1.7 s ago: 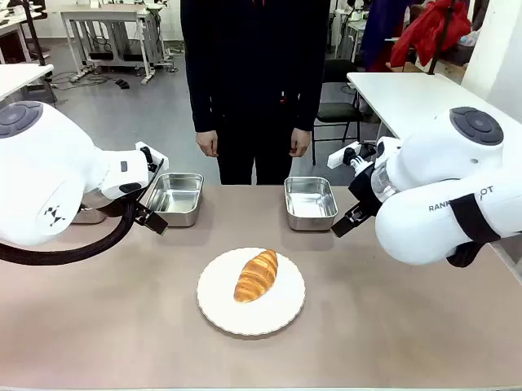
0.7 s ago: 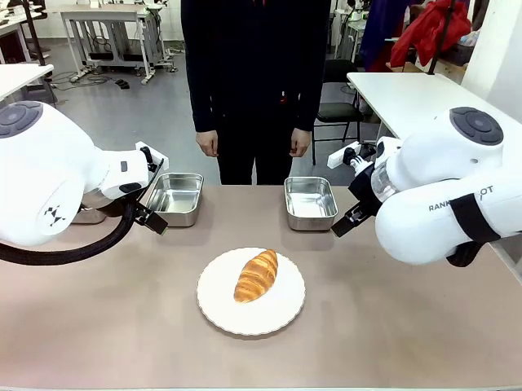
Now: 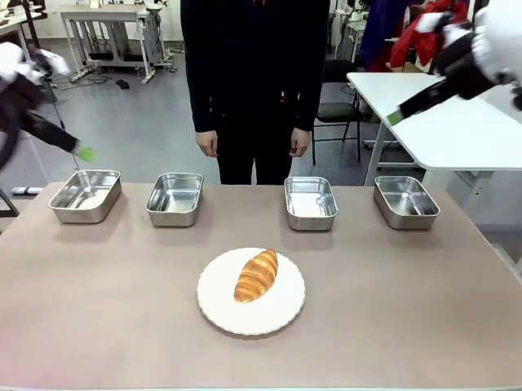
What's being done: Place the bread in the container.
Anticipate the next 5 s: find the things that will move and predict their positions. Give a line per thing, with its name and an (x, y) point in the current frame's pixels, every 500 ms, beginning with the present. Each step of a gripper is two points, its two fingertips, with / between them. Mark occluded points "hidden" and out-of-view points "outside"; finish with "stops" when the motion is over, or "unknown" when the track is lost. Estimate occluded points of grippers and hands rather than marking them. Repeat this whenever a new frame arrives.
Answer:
robot's left gripper: (92, 160)/(73, 148) (40, 161)/(35, 146) (37, 152)/(30, 137) outside outside outside stops
robot's right gripper: (413, 114)/(389, 123) (453, 120)/(433, 128) (454, 115)/(433, 124) (488, 103)/(470, 110) (498, 95)/(481, 102) stops

